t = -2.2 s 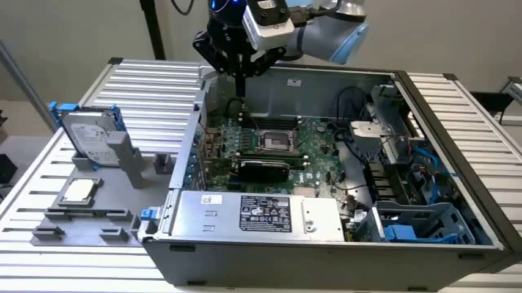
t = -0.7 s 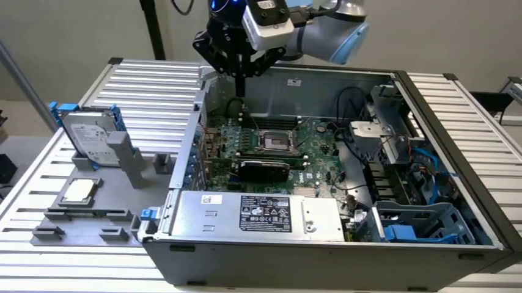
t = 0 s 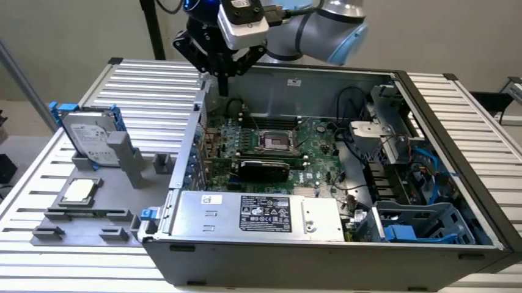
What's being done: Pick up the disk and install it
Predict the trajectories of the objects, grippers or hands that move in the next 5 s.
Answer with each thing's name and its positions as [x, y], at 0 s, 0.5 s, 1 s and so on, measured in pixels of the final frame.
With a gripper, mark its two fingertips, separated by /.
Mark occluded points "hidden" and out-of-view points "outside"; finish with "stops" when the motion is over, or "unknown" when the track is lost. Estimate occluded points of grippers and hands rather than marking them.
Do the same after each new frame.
gripper: [224, 91]/[223, 91] [210, 91]/[209, 91] [195, 90]/[195, 90] [181, 89]/[181, 89] [168, 87]/[168, 87] [155, 84]/[154, 84] [142, 82]/[142, 82] [129, 82]/[129, 82] [116, 82]/[116, 82] [102, 82]/[102, 82] [89, 82]/[88, 82]

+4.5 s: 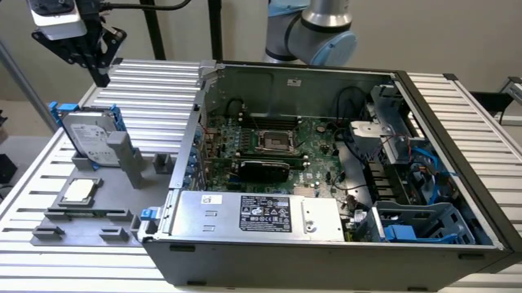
gripper: [102, 82]/[102, 82] [89, 82]/[88, 82] [75, 82]/[75, 82] [61, 82]/[61, 82] [53, 82]/[52, 82] [53, 82]/[52, 82] [53, 82]/[52, 82] [53, 82]/[52, 82] [54, 82]/[54, 82] [60, 83]/[60, 83] [60, 83]/[60, 83]

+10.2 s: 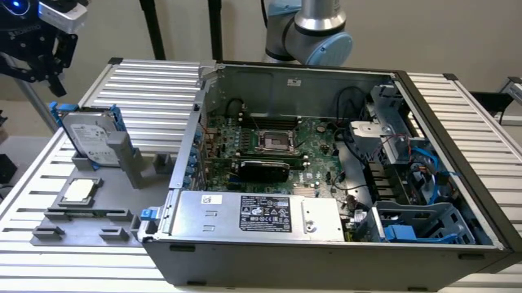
gripper: [60, 91]/[60, 91] [60, 91]/[60, 92] [60, 91]/[59, 92] [59, 92]/[59, 92] [59, 92]/[59, 92] [59, 92]/[59, 92] [59, 92]/[59, 93] [62, 93]/[61, 93] [63, 93]/[63, 93] [65, 90]/[61, 96] [69, 90]/[61, 102]

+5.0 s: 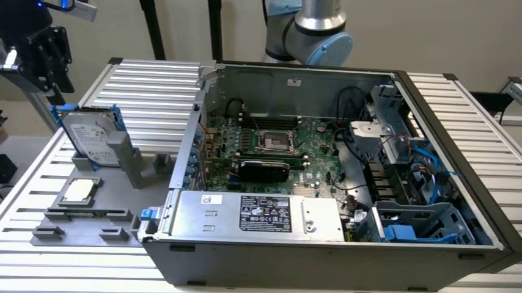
gripper: [69, 90]/[61, 102] [71, 93]/[63, 105] [74, 95]/[64, 110] [76, 99]/[66, 114] [78, 103]/[68, 118] [79, 107]/[69, 122] [81, 111]/[71, 125] [82, 113]/[72, 127] stops

